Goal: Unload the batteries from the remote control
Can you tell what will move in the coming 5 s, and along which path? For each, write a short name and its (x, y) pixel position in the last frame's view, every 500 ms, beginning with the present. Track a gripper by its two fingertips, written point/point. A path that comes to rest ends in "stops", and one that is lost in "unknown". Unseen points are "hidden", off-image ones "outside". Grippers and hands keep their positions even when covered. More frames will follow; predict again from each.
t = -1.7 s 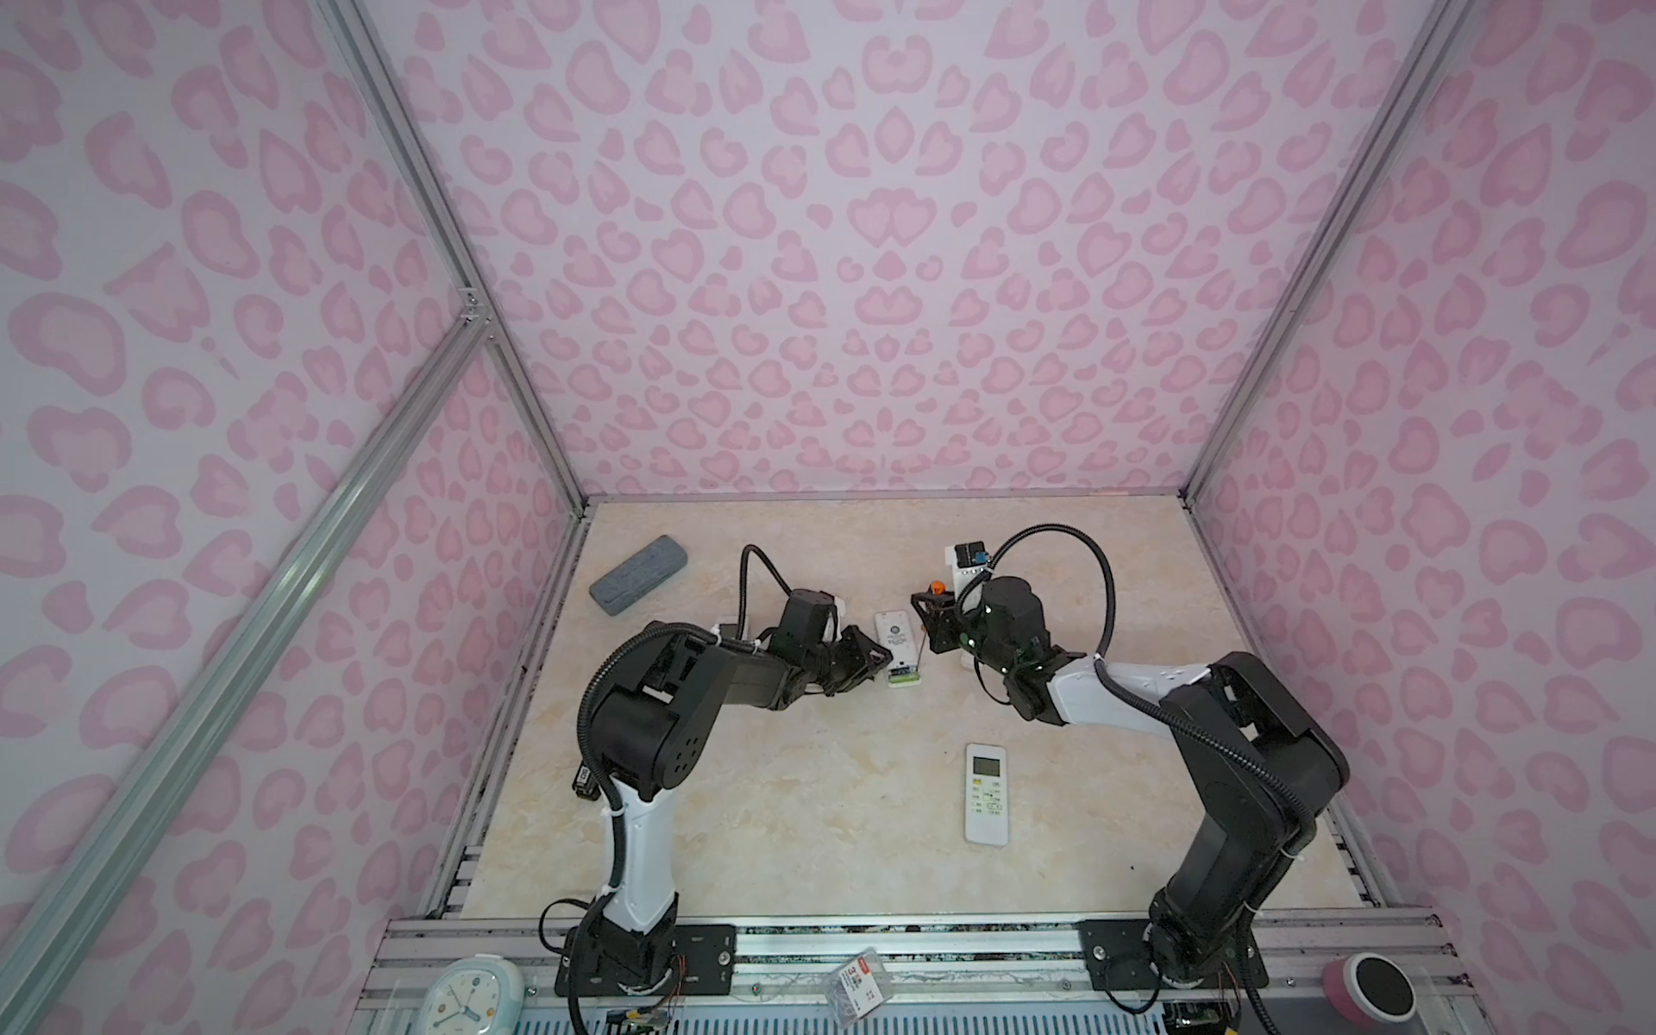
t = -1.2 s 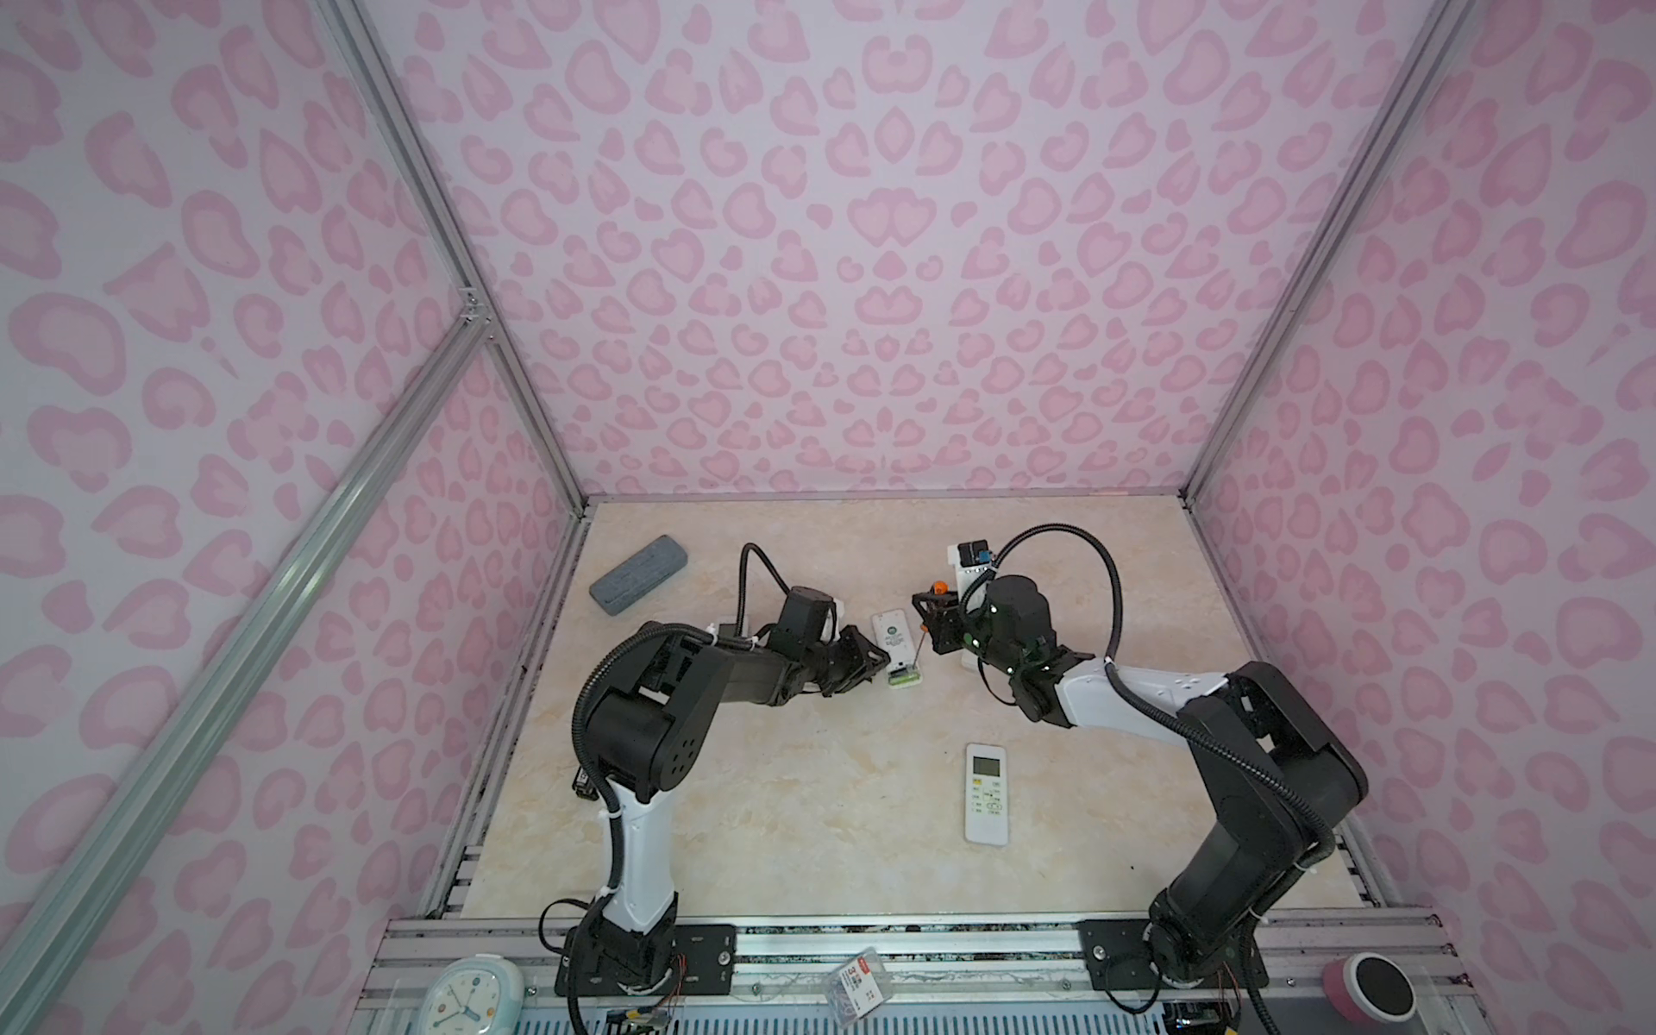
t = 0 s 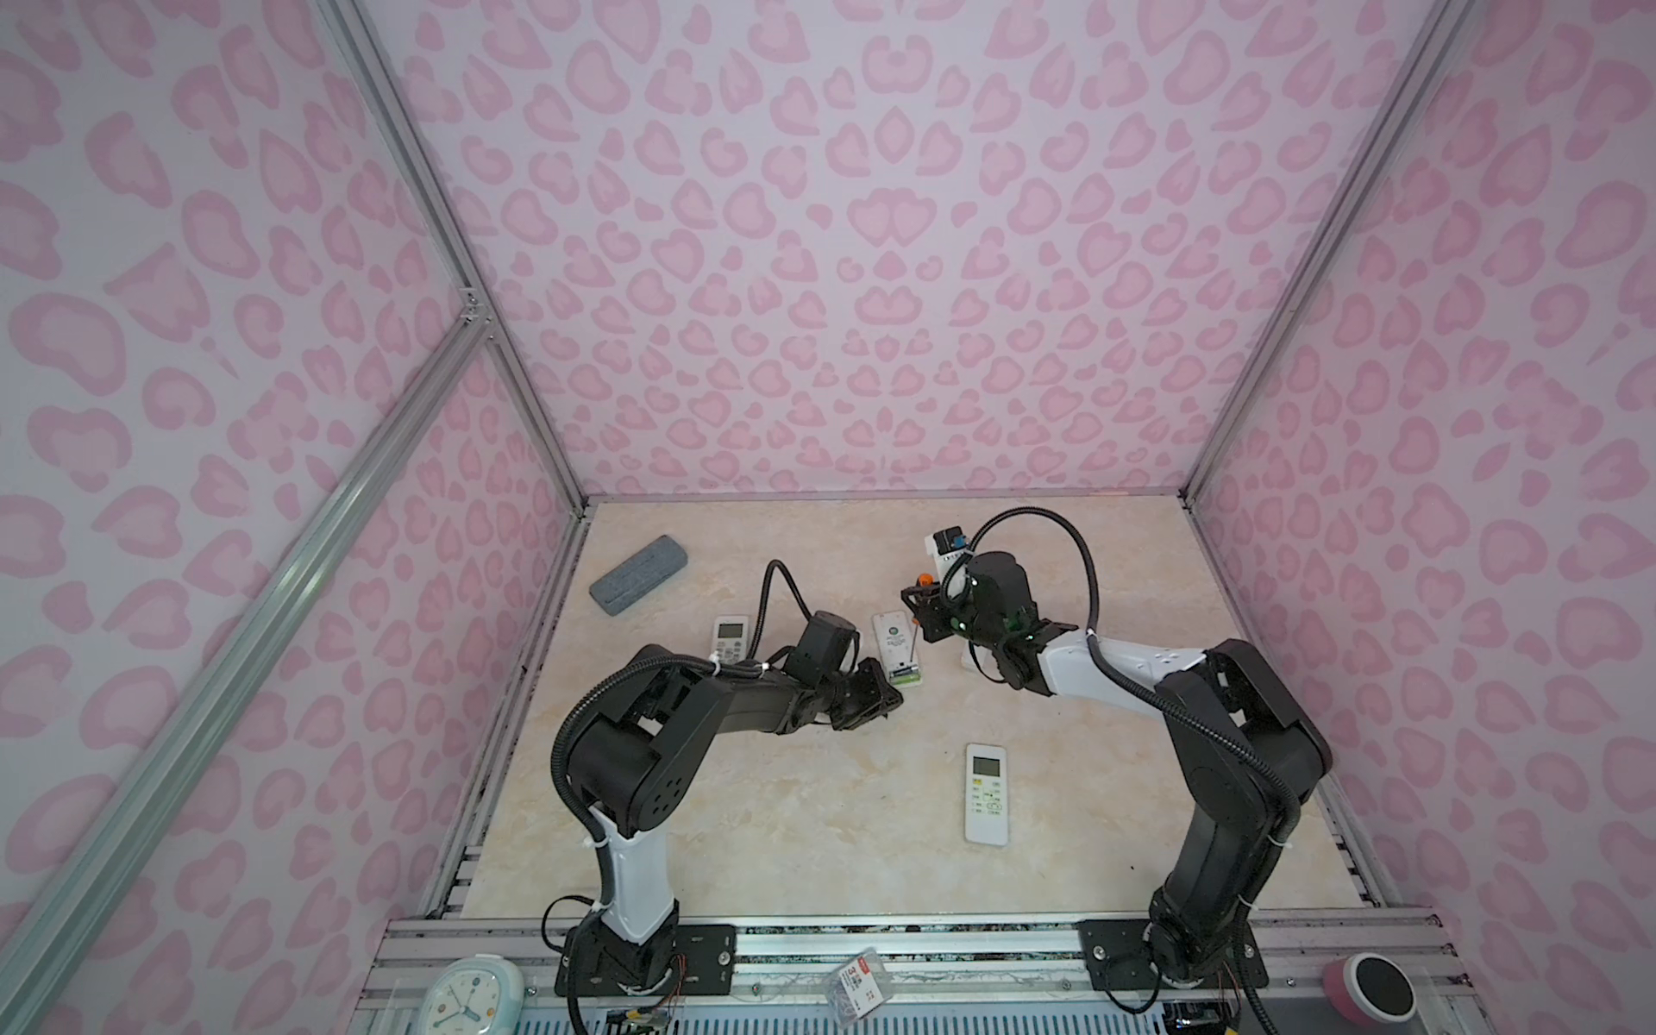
robot's right gripper: (905, 593)/(915, 590) (899, 607)/(908, 604) (890, 604)/(899, 601) (881, 603)/(890, 600) (871, 605)/(880, 601) (883, 597)/(893, 593) (891, 608)/(900, 604) stops

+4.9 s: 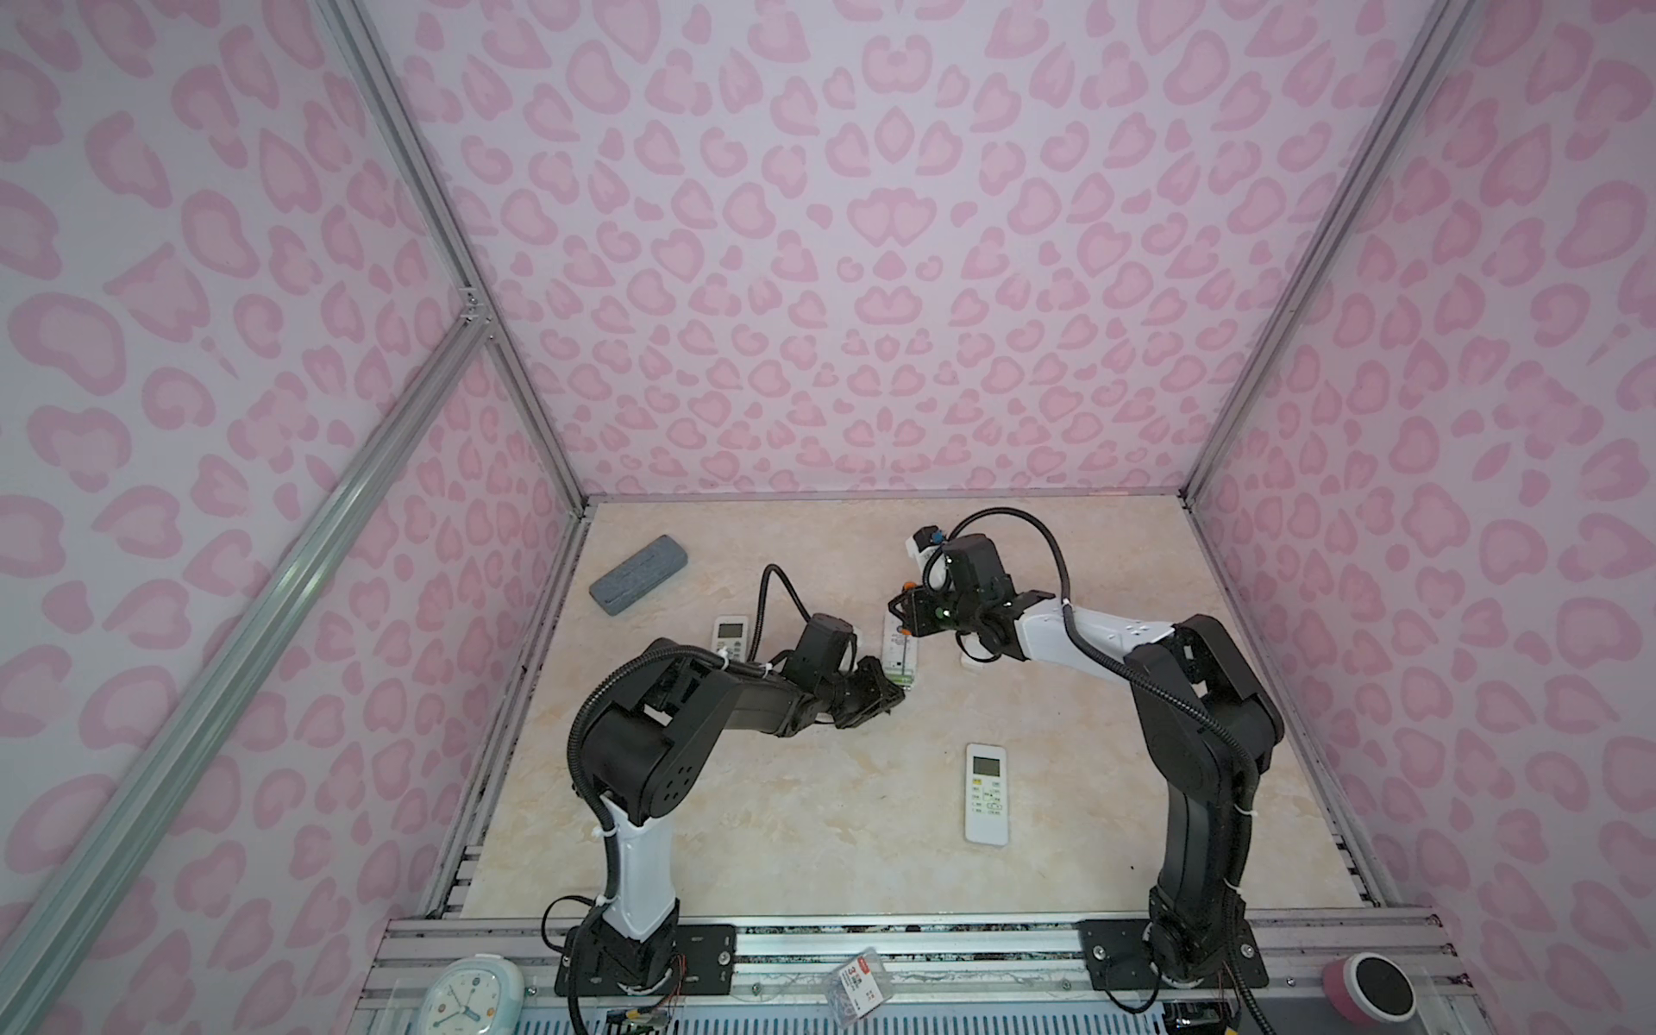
orange-handled screwdriver: (908, 624) (905, 625) (905, 624) (908, 621) (908, 623) (910, 617) (915, 622) (920, 622) (945, 627) (965, 635) (966, 643)
robot's left gripper: (898, 697)/(901, 694) (895, 696)/(900, 692) (893, 694)/(898, 690) (892, 693)/(898, 690) (888, 693)/(894, 689) (872, 692)/(882, 686) (873, 663)/(885, 657) (879, 674)/(890, 667) (921, 686)/(933, 680) (906, 649)/(918, 643) (901, 645)/(912, 640)
robot's right gripper: (891, 608)/(901, 605) (892, 610)/(903, 607) (893, 608)/(902, 606) (890, 608)/(900, 607) (893, 609)/(903, 607) (897, 611)/(908, 608) (904, 610)/(915, 607) (905, 613)/(916, 611) (940, 602)/(951, 601) (960, 600)/(972, 602) (976, 612)/(987, 617)

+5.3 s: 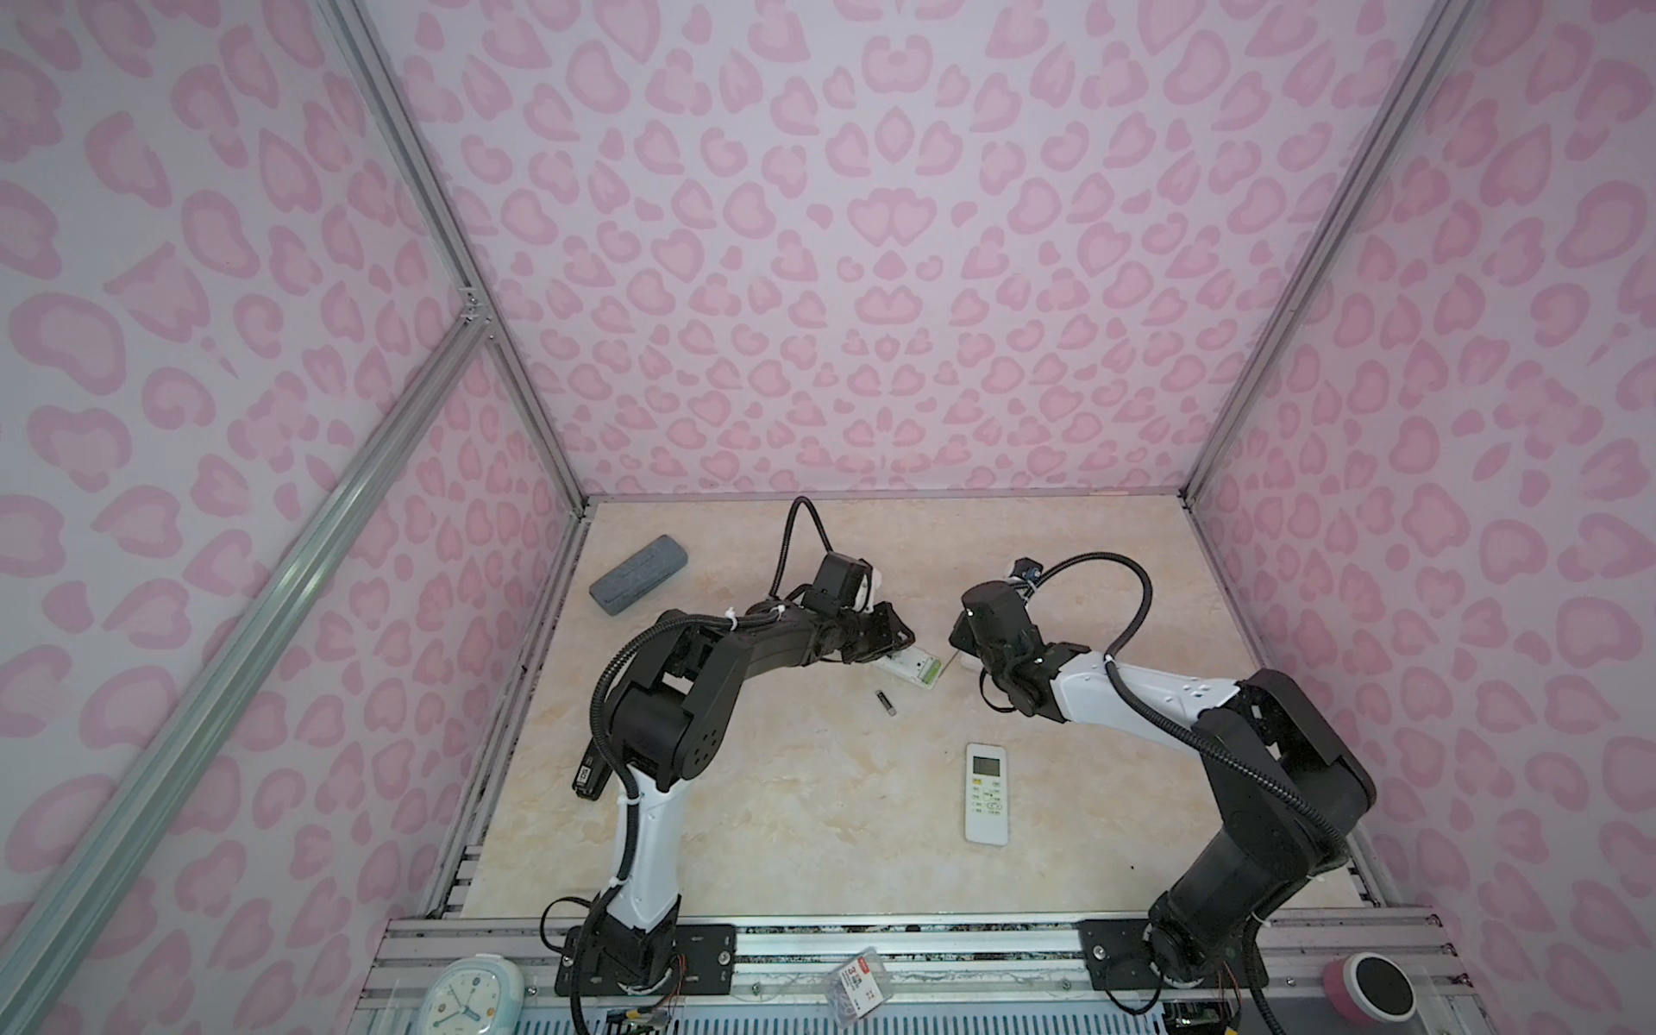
orange-handled screwdriver: (963, 644) (951, 631) (935, 618) (929, 625) (946, 635) (1026, 683) (1008, 689) (1020, 676) (1065, 682) (1078, 700) (1071, 709)
green battery: (931, 673) (930, 673) (929, 673) (944, 688) (986, 730) (996, 740) (993, 728) (986, 704) (978, 678) stops
robot's left gripper: (903, 645)/(914, 640) (902, 647)/(913, 643) (892, 649)/(903, 645) (920, 715)/(933, 712) (931, 721)/(942, 718) (934, 711)/(946, 708) (916, 716)/(927, 714) (903, 707)/(915, 705) (898, 700)/(912, 698) (869, 715)/(888, 715) (841, 704)/(871, 704)
robot's right gripper: (971, 612)/(982, 618) (962, 596)/(974, 600) (914, 577)/(926, 576) (914, 604)/(925, 600) (924, 613)/(935, 609) (1049, 674)/(1063, 675) (991, 665)/(1003, 666) (983, 631)/(996, 631) (1062, 658)/(1076, 660) (1059, 683)/(1085, 686) (1046, 673)/(1079, 673)

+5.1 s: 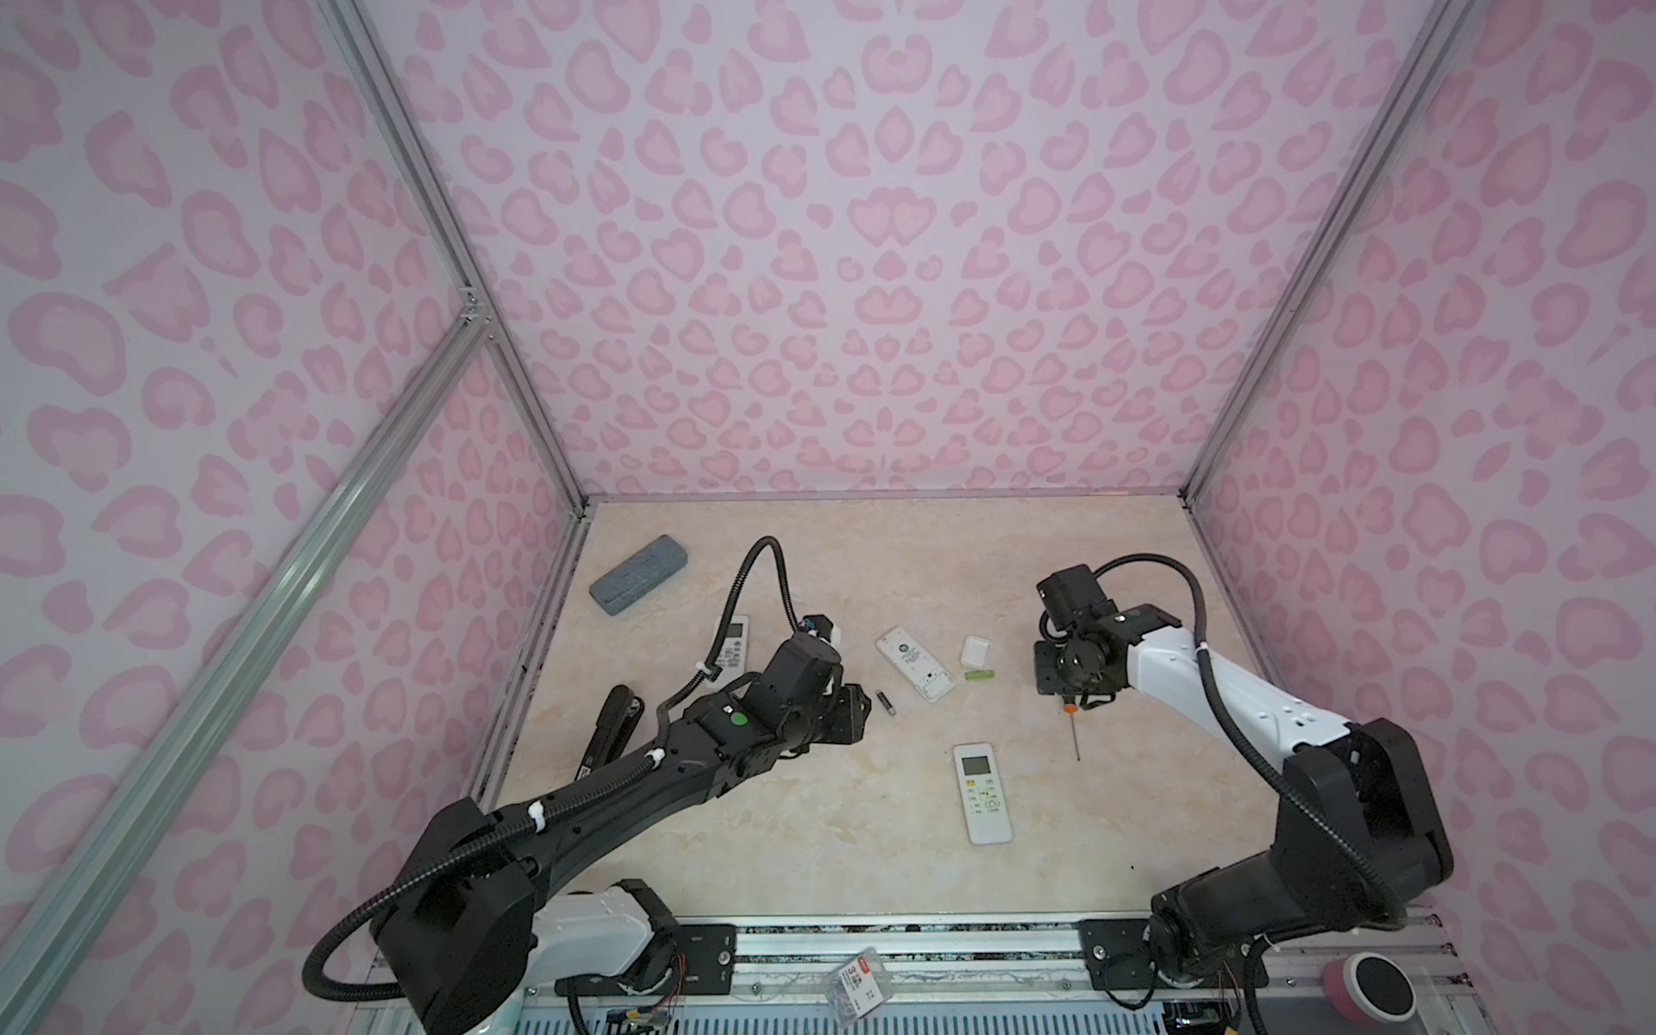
white remote with display and green buttons: (981, 792) (981, 792) (981, 792) (977, 792) (965, 790) (943, 785) (911, 772) (878, 752) (860, 726) (853, 696) (856, 662)
robot's left gripper: (838, 703)/(869, 704) (816, 718)/(851, 719) (817, 723)/(854, 723) (829, 714)/(864, 715) (830, 706)/(864, 703) (834, 718)/(867, 707) (848, 731)/(876, 709) (850, 731)/(872, 699) (848, 716)/(853, 707) (810, 648)/(817, 642) (832, 634)/(836, 629)
robot's right gripper: (1042, 679)/(1076, 678) (980, 783)/(1033, 777) (963, 798)/(1025, 794) (963, 799)/(1001, 794) (954, 782)/(971, 778) (934, 793)/(953, 787) (924, 774)/(935, 770) (878, 764)/(887, 756) (862, 760)/(890, 730) (890, 676)/(929, 664) (897, 662)/(927, 673)

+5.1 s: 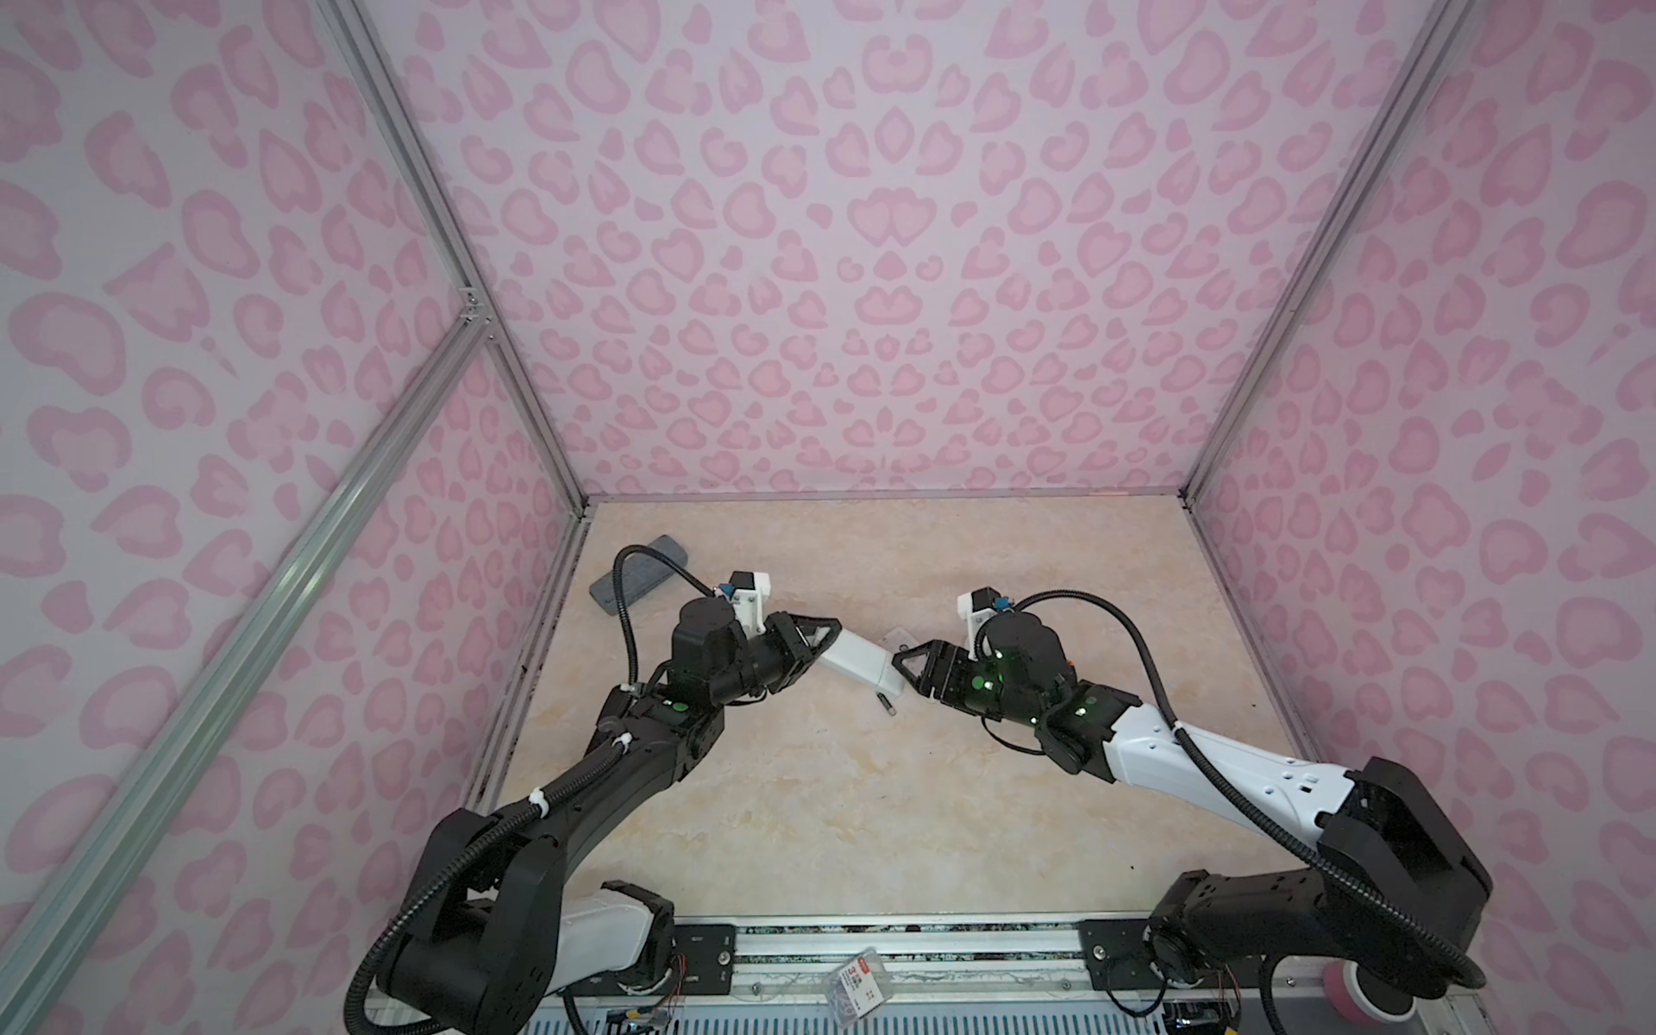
white remote with display and green buttons: (856, 657) (858, 654) (860, 653) (862, 655) (860, 660) (857, 662) (851, 666) (852, 669) (858, 672) (841, 695) (827, 722)
robot's left gripper: (835, 631)/(839, 625) (837, 626)/(840, 620) (836, 627)/(839, 622) (836, 627)/(839, 622) (835, 632)/(838, 626) (833, 635)/(837, 630) (825, 637)/(828, 631) (830, 644)/(833, 638) (835, 643)/(838, 637) (816, 665)/(819, 659) (807, 698)/(811, 692)
robot's right gripper: (894, 660)/(922, 672) (886, 655)/(902, 664) (893, 656)/(904, 663) (897, 656)/(907, 662) (898, 663)/(906, 668) (898, 663)/(905, 667) (888, 664)/(893, 668) (882, 656)/(884, 658) (896, 645)/(897, 646) (944, 677)/(946, 677) (983, 670)/(985, 670)

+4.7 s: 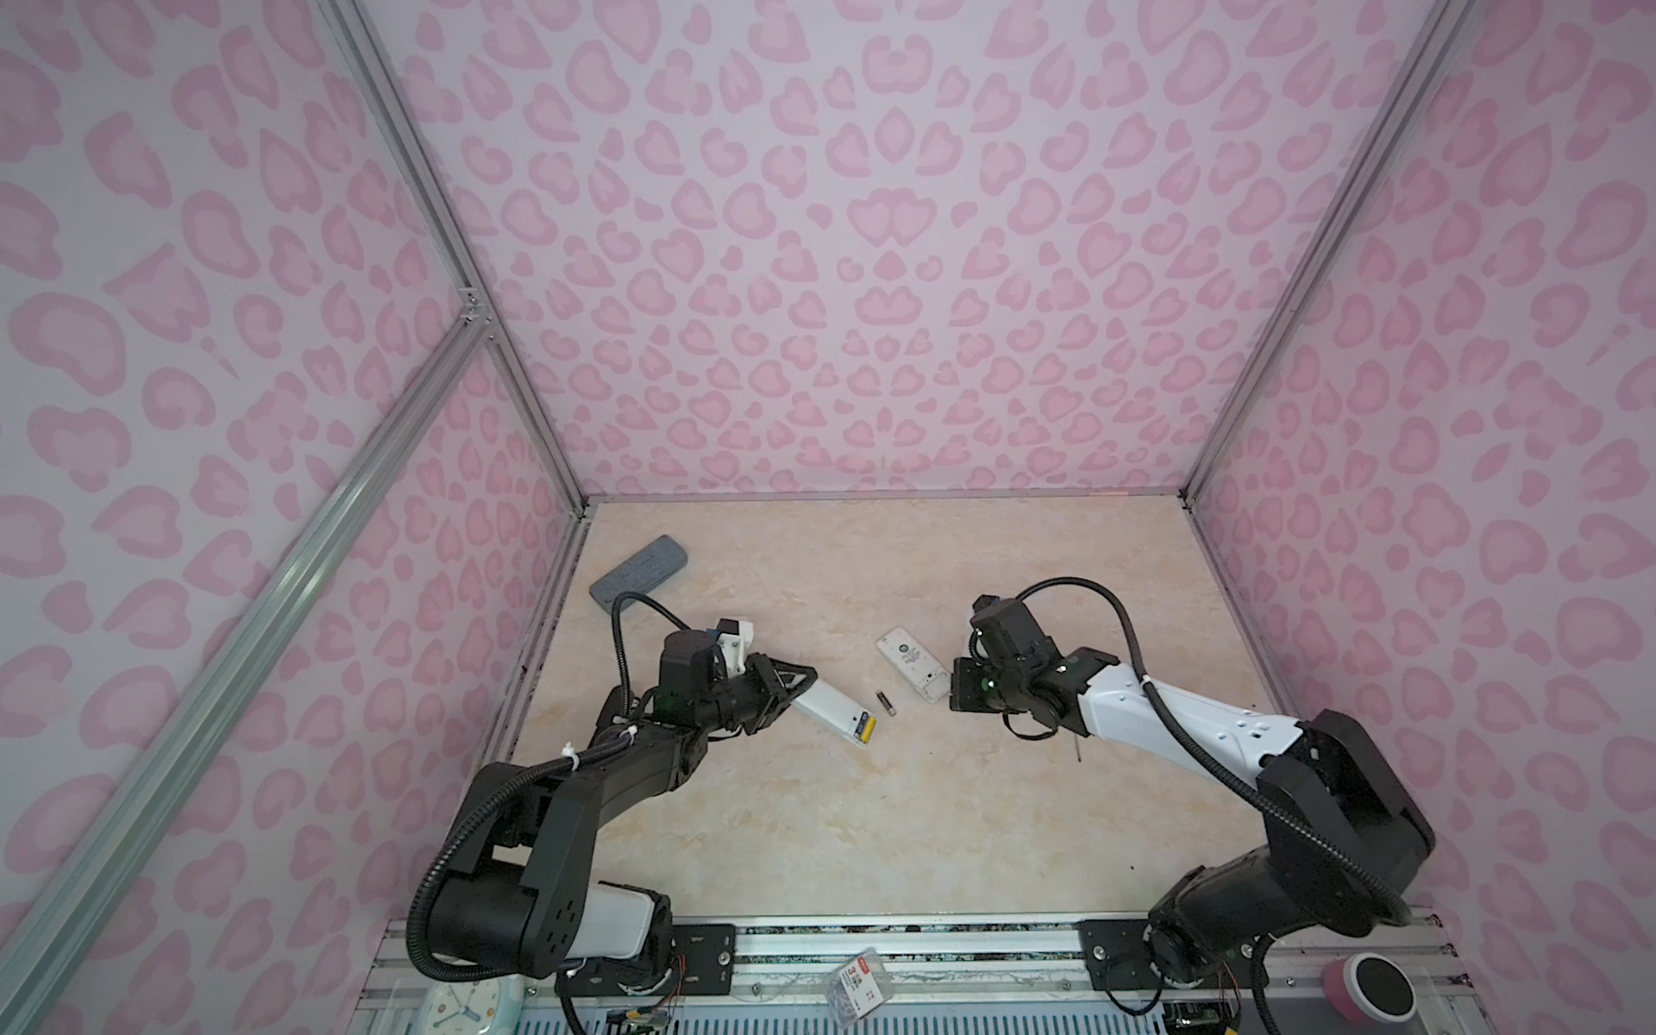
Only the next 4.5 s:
orange-handled screwdriver: (1071, 709) (1071, 709) (1071, 709) (1071, 709) (1071, 709) (1079, 692) (1050, 670) (995, 617) (965, 603) (934, 591)
robot's left gripper: (811, 680)/(815, 674) (808, 703)/(813, 697) (819, 695)/(823, 689) (807, 694)/(821, 680) (777, 688)/(803, 673) (761, 681)/(790, 669) (807, 673)/(836, 669) (873, 632)/(904, 639) (903, 640)/(926, 649) (919, 634)/(928, 639)
robot's right gripper: (953, 686)/(955, 686) (1005, 654)/(1006, 654) (996, 645)/(1008, 644) (1005, 630)/(1034, 627) (1069, 683)/(1109, 686) (1057, 689)/(1093, 694) (1058, 680)/(1064, 682) (990, 614)/(995, 615) (923, 585)/(925, 585) (920, 586)/(922, 585)

